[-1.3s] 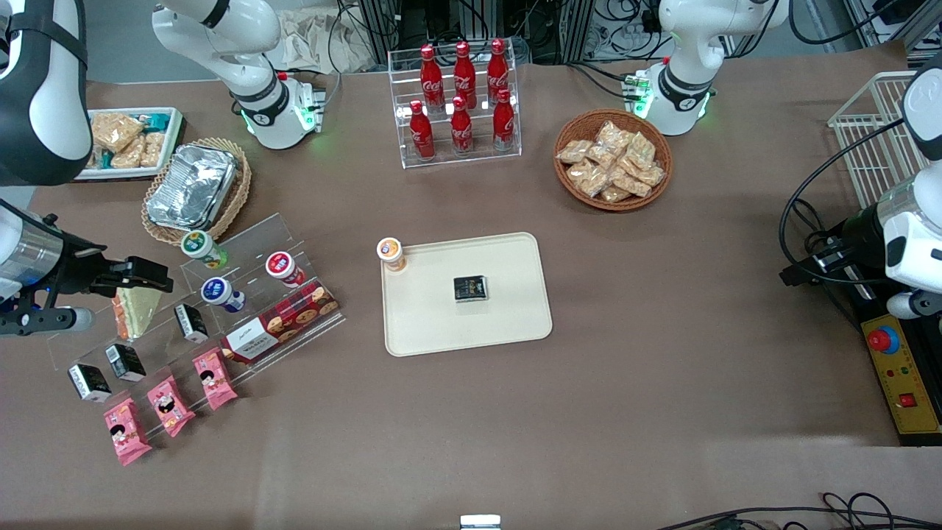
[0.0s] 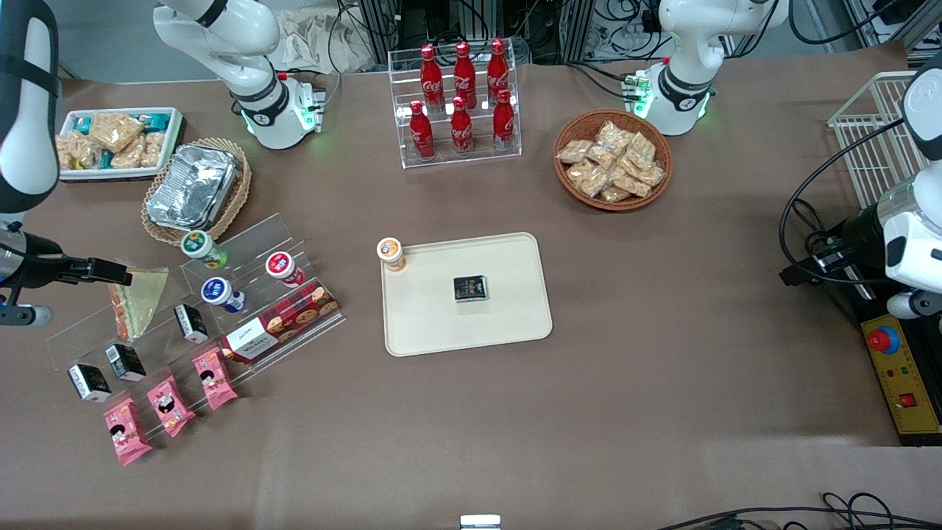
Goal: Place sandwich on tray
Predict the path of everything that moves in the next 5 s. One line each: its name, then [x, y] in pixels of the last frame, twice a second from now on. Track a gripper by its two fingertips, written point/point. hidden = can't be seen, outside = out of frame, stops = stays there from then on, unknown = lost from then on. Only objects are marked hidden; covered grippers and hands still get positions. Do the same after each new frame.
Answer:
wrapped triangular sandwich: [137, 302] [137, 302] [137, 302] [138, 302] [122, 303] [135, 312] [253, 310] [377, 308] [455, 310] [458, 314] [460, 317]
gripper: [82, 279]/[130, 280] [79, 279]/[126, 275] [103, 282]/[147, 278] [117, 281]/[150, 278] [115, 283]/[128, 282] [101, 290]/[111, 286] [232, 295]/[239, 287] [366, 302]/[369, 292] [431, 303]/[433, 294] [440, 316]/[441, 306] [441, 327]/[448, 296]

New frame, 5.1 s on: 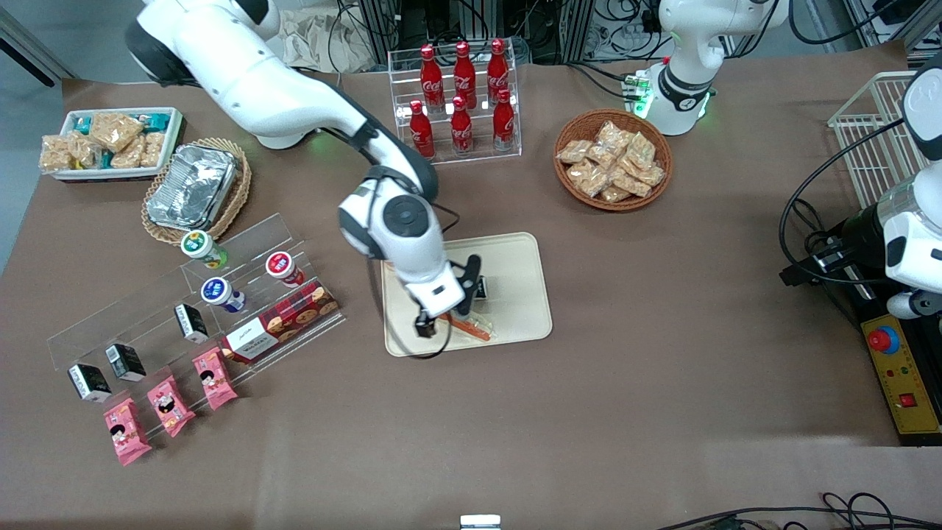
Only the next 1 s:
gripper: [432, 332]/[442, 298] [318, 335]/[351, 296] [204, 309]/[252, 286]

